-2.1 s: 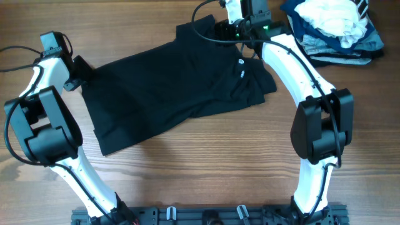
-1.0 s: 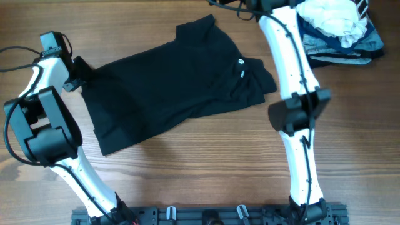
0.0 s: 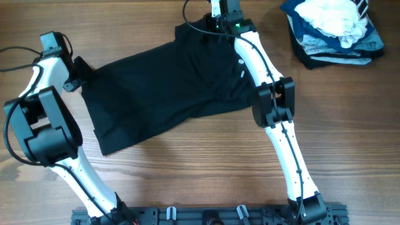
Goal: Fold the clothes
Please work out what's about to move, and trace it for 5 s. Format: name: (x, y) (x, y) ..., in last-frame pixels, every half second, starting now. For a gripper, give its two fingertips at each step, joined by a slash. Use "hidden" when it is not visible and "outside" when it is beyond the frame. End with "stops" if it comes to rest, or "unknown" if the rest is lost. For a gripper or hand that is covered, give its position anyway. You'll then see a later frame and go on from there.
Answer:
black shirt: (175, 84) (175, 83) (182, 97) (184, 100) (186, 101) (185, 98) (178, 83) (147, 81) stops
robot's left gripper: (84, 79)/(84, 79) (73, 79)/(73, 79) (88, 112)/(88, 112) (91, 120)/(91, 120) (89, 141)/(109, 130) (125, 131)/(152, 123) (107, 108)/(133, 96) (80, 105)/(107, 95) (32, 92)/(58, 78) (51, 93)/(63, 88) (42, 80)/(42, 80)
robot's right gripper: (203, 20)/(205, 19) (223, 9)/(224, 9) (248, 43)/(248, 43) (268, 40)/(268, 40) (277, 61)/(299, 62) (271, 52)/(292, 53) (262, 51)/(284, 51) (245, 46)/(264, 51) (231, 53)/(251, 53) (234, 55)/(254, 55) (233, 57)/(255, 57)

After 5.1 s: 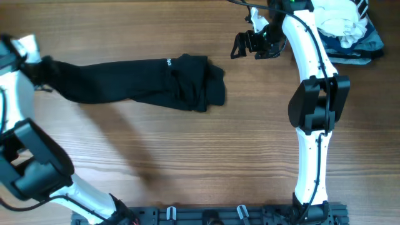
black shirt: (144, 82) (170, 82) (164, 82) (165, 82) (168, 81) (184, 76) (200, 71) (186, 74) (180, 75) (175, 76) (170, 75)
robot's left gripper: (51, 71)/(51, 71) (151, 71)/(151, 71) (111, 76)/(111, 76) (66, 62)/(66, 62) (129, 74)/(156, 82) (100, 61)/(131, 58) (98, 66)/(130, 63) (98, 66)/(130, 63) (89, 66)/(121, 61) (102, 81)/(132, 76) (102, 80)/(132, 75)
robot's right gripper: (233, 57)/(255, 57) (232, 55)/(255, 55) (232, 55)/(255, 55) (232, 54)/(255, 54) (232, 55)/(255, 54) (212, 88)/(227, 93) (253, 70)/(253, 70) (178, 73)/(179, 73) (148, 79)/(170, 66) (188, 63)/(199, 53) (176, 50)/(176, 50)

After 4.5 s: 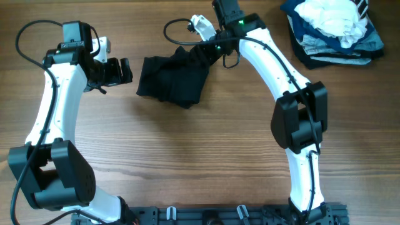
black shirt: (175, 76) (170, 75) (165, 74) (181, 74) (207, 72) (237, 71) (250, 71) (250, 71) (253, 61) (332, 21) (372, 9)
robot's left gripper: (102, 81)/(132, 76) (102, 80)/(132, 75) (102, 80)/(131, 75) (125, 82)/(144, 80) (185, 87)/(202, 87) (230, 81)/(245, 84) (127, 79)/(150, 66) (109, 81)/(131, 67) stops
robot's right gripper: (188, 63)/(199, 53) (176, 50)/(176, 50) (155, 55)/(174, 42) (195, 54)/(217, 48) (241, 30)/(265, 30) (248, 26)/(272, 26) (220, 55)/(247, 47) (209, 90)/(232, 79) (240, 78)/(241, 78) outside outside

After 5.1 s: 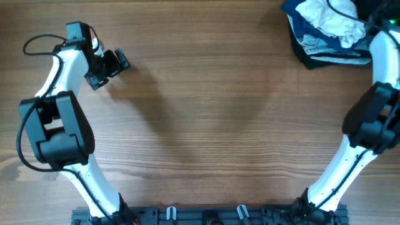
black shirt: (376, 9) (347, 5) (339, 11) (334, 11) stops
robot's left gripper: (108, 80)/(130, 65) (108, 80)/(130, 65) (108, 78)/(130, 64) (108, 78)/(130, 63) (108, 78)/(130, 63) (108, 78)/(130, 63) (108, 78)/(130, 64) (107, 78)/(130, 63) (107, 78)/(130, 63) (106, 69)/(128, 55) (79, 52)/(113, 38)
robot's right gripper: outside outside outside outside outside/(349, 6) outside outside (292, 115)/(329, 109) (291, 115)/(323, 115) stops

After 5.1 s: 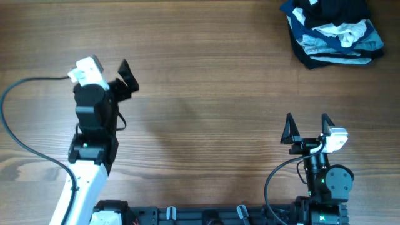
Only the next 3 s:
robot's left gripper: (93, 72)/(125, 61) (115, 111)/(144, 106) (104, 124)/(134, 119) (100, 121)/(131, 118) stops

